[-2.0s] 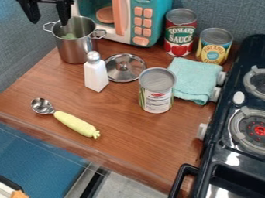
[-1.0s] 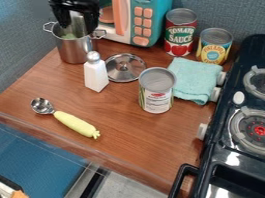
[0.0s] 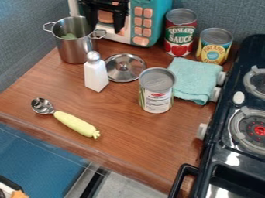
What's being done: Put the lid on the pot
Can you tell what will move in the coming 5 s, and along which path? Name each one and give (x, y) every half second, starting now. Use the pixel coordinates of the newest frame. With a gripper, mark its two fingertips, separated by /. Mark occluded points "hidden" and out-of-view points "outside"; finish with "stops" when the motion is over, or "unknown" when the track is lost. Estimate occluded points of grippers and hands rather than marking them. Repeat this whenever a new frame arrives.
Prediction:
steel pot lid: (124, 68) (124, 68) (124, 68) (124, 68) (124, 68) (124, 68) (124, 68) (124, 68) (121, 69) (121, 68) (120, 57)
black robot gripper: (93, 27)/(117, 33) (102, 37)/(126, 44) (103, 46)/(126, 53) (104, 51)/(126, 59) (105, 61)/(126, 70) (105, 63)/(126, 72) (107, 59)/(129, 68) (109, 58)/(129, 66) (118, 67)/(125, 69) (117, 66)/(125, 68) (115, 56)/(124, 56)

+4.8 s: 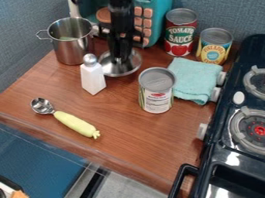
steel pot lid: (120, 63) (120, 49) (118, 35) (109, 24) (96, 13) (88, 13) (81, 17) (77, 21) (74, 25) (72, 28) (72, 29)
black robot gripper: (115, 62)/(123, 62) (116, 46)/(125, 47) (114, 32)/(123, 32) (104, 20)/(114, 21) (92, 9)/(101, 10) (83, 10)/(92, 11) (77, 13)/(86, 14) (73, 17)/(82, 18) (70, 22)/(79, 23) (69, 25)/(81, 27) (62, 24)/(87, 26)

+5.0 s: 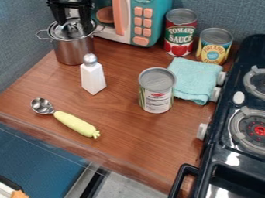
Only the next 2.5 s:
black robot gripper: (62, 24)/(87, 26) (64, 25)/(84, 27) (66, 26)/(81, 27) (68, 26)/(78, 28) (66, 25)/(82, 27) (63, 24)/(86, 26)

